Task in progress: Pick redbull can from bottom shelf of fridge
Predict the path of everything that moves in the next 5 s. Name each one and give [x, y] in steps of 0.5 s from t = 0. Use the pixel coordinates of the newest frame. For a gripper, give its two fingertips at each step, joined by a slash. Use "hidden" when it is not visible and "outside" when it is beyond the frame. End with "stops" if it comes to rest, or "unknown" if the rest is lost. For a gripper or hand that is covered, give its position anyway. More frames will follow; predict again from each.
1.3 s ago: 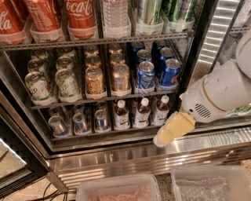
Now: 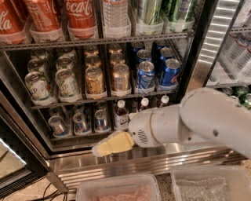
robot gripper: [95, 152]/[131, 115] [70, 150]/[115, 122] [65, 145]/[114, 120] [62, 141]/[113, 118] [44, 146]/[97, 127] [25, 152]/[80, 138] [16, 152]/[70, 144] [28, 149]/[78, 149] [39, 146]/[86, 154] [50, 143]/[94, 156] [58, 140]/[102, 153]

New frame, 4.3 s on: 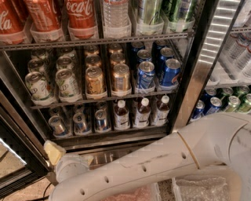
robot gripper: [47, 143]/[92, 157] [55, 141]/[99, 154] [56, 141]/[101, 151] [56, 142]/[102, 148] [60, 140]/[104, 144] [63, 139]/[107, 141] [66, 139]/[109, 138] [70, 140]/[112, 139] [74, 140]/[115, 140] [75, 139]/[115, 139] [78, 136]/[116, 137]

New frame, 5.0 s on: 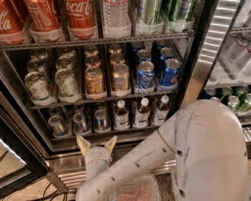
robot gripper: [78, 136]/[116, 137] [82, 134]/[115, 133] [84, 132]/[112, 131] [86, 131]/[111, 130] [88, 127]/[111, 126] [91, 122]/[111, 121] [93, 119]/[111, 118] [94, 116]/[112, 115] [95, 115]/[111, 114] [95, 114]/[110, 113] [91, 112]/[108, 110]

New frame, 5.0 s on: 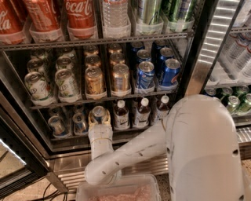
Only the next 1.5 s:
red bull can: [99, 116] [93, 122] [92, 129] [92, 134]
robot gripper: [91, 112]/[108, 110] [84, 119]/[102, 116] [81, 127]/[101, 124] [81, 132]/[101, 128]

